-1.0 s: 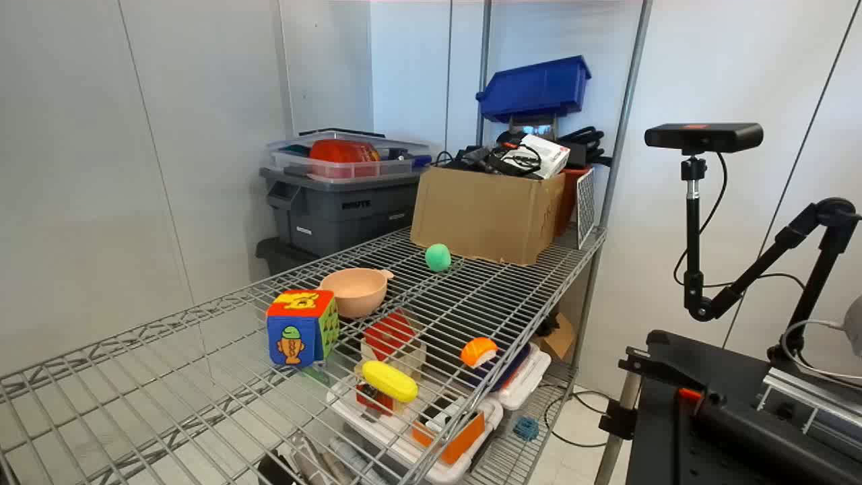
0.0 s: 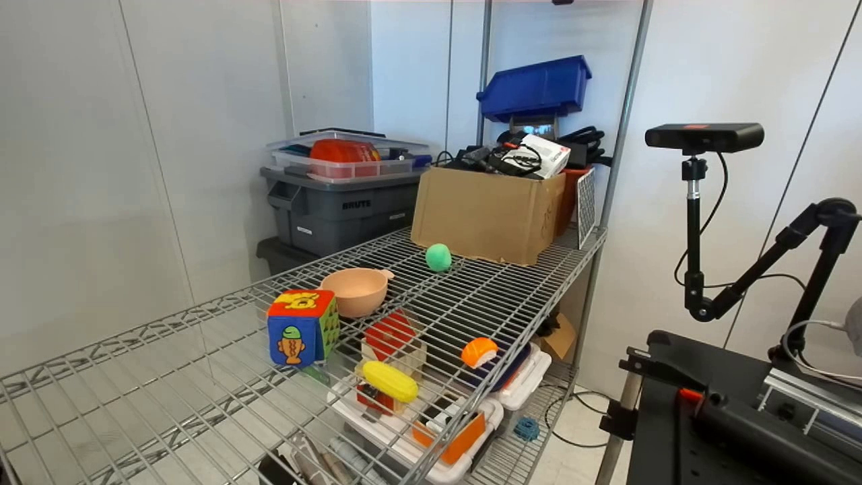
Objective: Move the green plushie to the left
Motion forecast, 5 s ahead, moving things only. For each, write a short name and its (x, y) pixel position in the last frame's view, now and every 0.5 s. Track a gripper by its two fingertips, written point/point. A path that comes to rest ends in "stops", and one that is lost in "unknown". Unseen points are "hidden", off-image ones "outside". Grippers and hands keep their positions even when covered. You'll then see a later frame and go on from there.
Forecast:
gripper: (561, 1)/outside (499, 71)/(449, 41) (478, 138)/(435, 120) (485, 201)/(448, 188) (480, 245)/(444, 235) (485, 261)/(449, 253) (481, 249)/(447, 243) (471, 244)/(437, 235) (466, 244)/(433, 234) (460, 245)/(426, 235) (449, 254)/(430, 249)

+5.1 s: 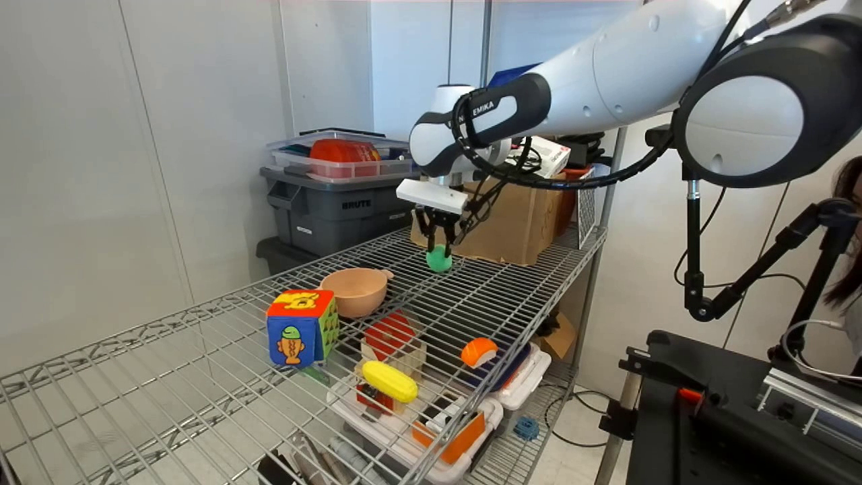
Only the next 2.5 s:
green plush ball: (439, 259) (439, 263) (422, 279) (403, 296) (399, 303) (399, 303)
gripper: (448, 255)/(431, 250) (440, 262)/(440, 262) (420, 285)/(420, 285) (402, 289)/(399, 289) (435, 283)/(403, 285) (443, 266)/(394, 268)

